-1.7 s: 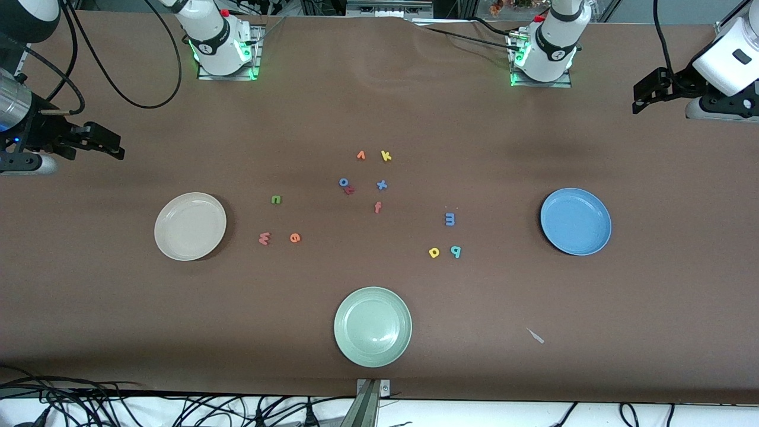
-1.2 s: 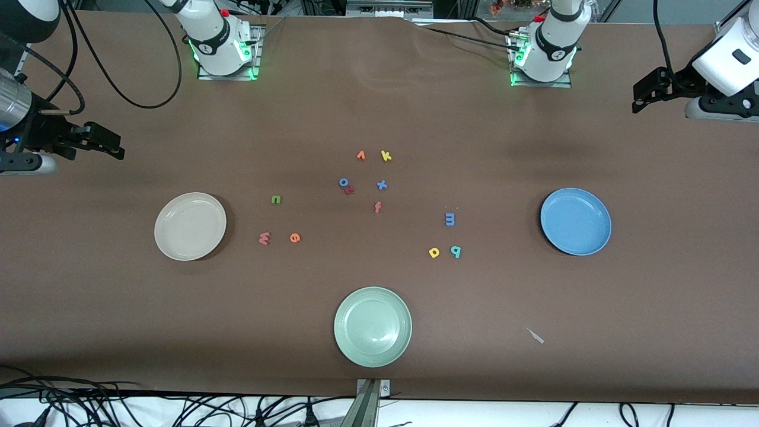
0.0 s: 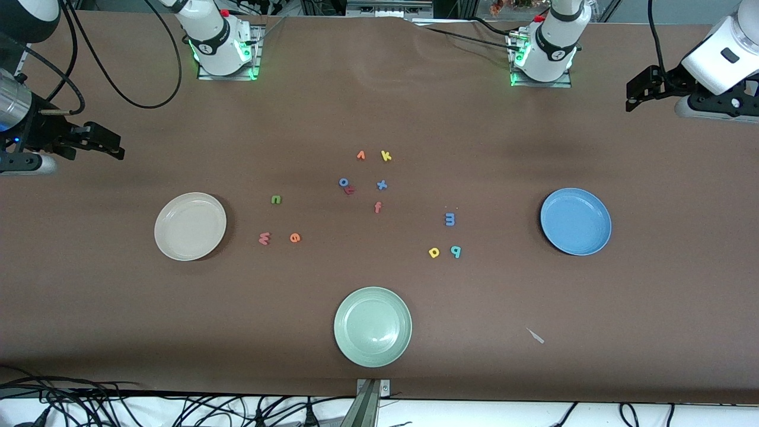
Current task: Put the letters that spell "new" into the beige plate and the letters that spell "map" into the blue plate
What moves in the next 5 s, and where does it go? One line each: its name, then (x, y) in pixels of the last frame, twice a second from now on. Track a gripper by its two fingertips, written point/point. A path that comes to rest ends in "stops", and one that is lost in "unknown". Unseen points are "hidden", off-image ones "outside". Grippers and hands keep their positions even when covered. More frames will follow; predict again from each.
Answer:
robot's left gripper: (629, 107)/(678, 112) (628, 105)/(677, 110) (622, 104)/(671, 110) (625, 106)/(674, 112) (633, 125)/(683, 131) (619, 136)/(666, 143) (588, 154)/(631, 160) (533, 173)/(572, 177) (478, 192)/(511, 198) (441, 197)/(471, 203) (441, 216)/(471, 221)
robot's right gripper: (77, 156)/(121, 156) (77, 156)/(121, 156) (77, 156)/(121, 156) (77, 156)/(121, 156) (77, 156)/(121, 156) (77, 156)/(121, 156) (77, 156)/(121, 156) (81, 160)/(126, 159) (134, 183)/(176, 177) (202, 216)/(237, 210) (231, 228)/(263, 228)

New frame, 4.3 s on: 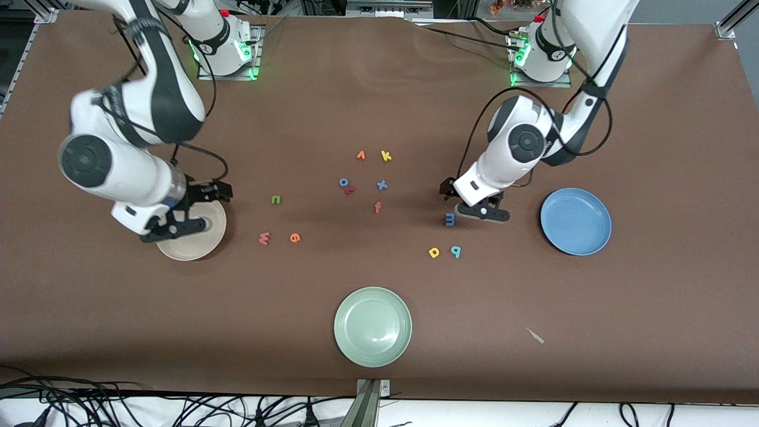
red letter w: (264, 238) (264, 238) (264, 238) (264, 238) (264, 238) (264, 238) (260, 237) (254, 236) (243, 234) (220, 233) (210, 232)
blue letter m: (449, 219) hidden hidden hidden hidden (523, 235) (540, 233) (562, 230) (577, 228) stops
robot's left gripper: (447, 196)/(478, 202) (442, 208)/(471, 213) (436, 216)/(465, 221) (443, 219)/(461, 222) (447, 221)/(456, 222) (499, 234)/(508, 235) (572, 225)/(581, 227) (581, 221)/(598, 226) (544, 219)/(573, 231) (467, 220)/(495, 230) (447, 235)/(474, 245)
robot's right gripper: (188, 206)/(225, 198) (225, 226)/(259, 224) (238, 223)/(268, 227) (247, 224)/(276, 230) (251, 234)/(279, 241) (256, 237)/(276, 242) (263, 240)/(271, 242) (259, 235)/(267, 237) (232, 233)/(242, 233) (204, 232)/(213, 230) (195, 231)/(222, 226)

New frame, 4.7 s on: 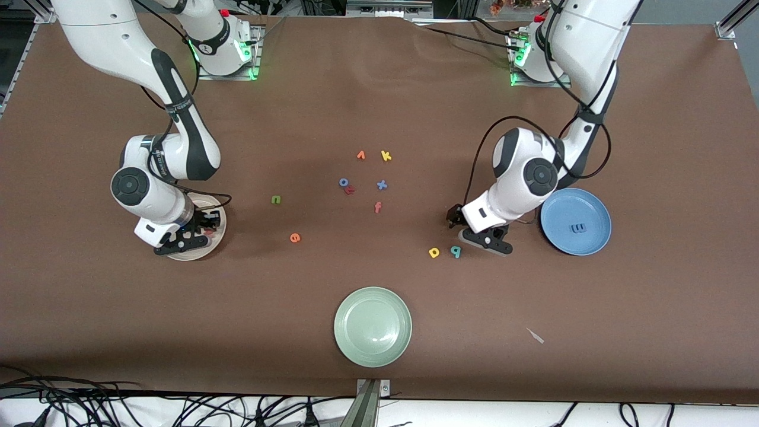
green letter n: (275, 199) hidden hidden hidden hidden (275, 199) (275, 199) (275, 199) (263, 206) (221, 216) (218, 221)
teal letter p: (455, 251) hidden hidden hidden hidden hidden hidden (559, 216) hidden (560, 216) (560, 216)
robot's left gripper: (451, 225)/(479, 236) (445, 239)/(470, 252) (441, 239)/(466, 251) (443, 241)/(463, 250) (449, 245)/(458, 250) (483, 249)/(493, 252) (552, 217)/(561, 221) (553, 210)/(573, 218) (503, 218)/(527, 229) (435, 230)/(459, 241) (427, 249)/(450, 260)
robot's right gripper: (200, 231)/(213, 229) (206, 227)/(238, 224) (240, 212)/(270, 214) (253, 201)/(282, 203) (256, 198)/(283, 200) (264, 196)/(286, 197) (270, 196)/(281, 197) (272, 197)/(279, 198) (261, 203)/(269, 204) (215, 215)/(223, 214) (194, 224)/(218, 219)

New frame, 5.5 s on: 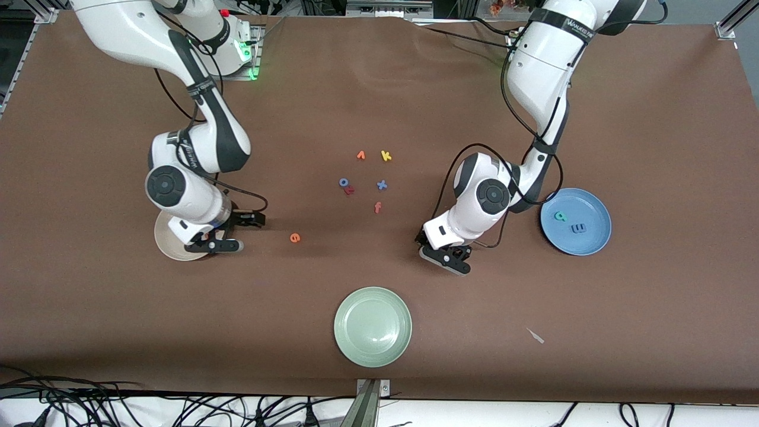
robot's left gripper: (420, 247)/(443, 258) (429, 252)/(439, 257) (435, 253)/(444, 258) (493, 247)/(503, 252) (559, 224)/(569, 228) (566, 209)/(582, 215) (564, 201)/(592, 212) (611, 182)/(647, 196) (619, 129)/(663, 140) (637, 95)/(688, 101) (641, 120)/(692, 124)
robot's right gripper: (226, 225)/(259, 225) (260, 230)/(290, 235) (275, 234)/(305, 238) (280, 236)/(307, 241) (289, 236)/(305, 239) (290, 237)/(303, 239) (292, 238)/(302, 240) (288, 240)/(298, 242) (249, 236)/(260, 236) (204, 226)/(214, 225) (192, 226)/(210, 222)

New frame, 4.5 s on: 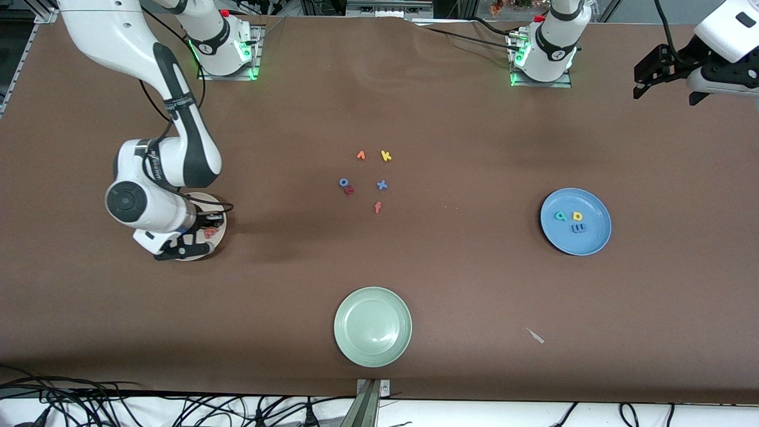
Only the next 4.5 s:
robot's left gripper: (637, 95)/(688, 101) (641, 119)/(692, 124) (642, 123)/(691, 125) stops
robot's right gripper: (205, 227)/(215, 225) (192, 226)/(209, 222) (176, 217)/(211, 212) (159, 192)/(198, 187) (142, 176)/(185, 170) (91, 147)/(136, 145) (70, 137)/(118, 136) (63, 135)/(111, 133) (76, 133)/(123, 132) (74, 137)/(121, 135)

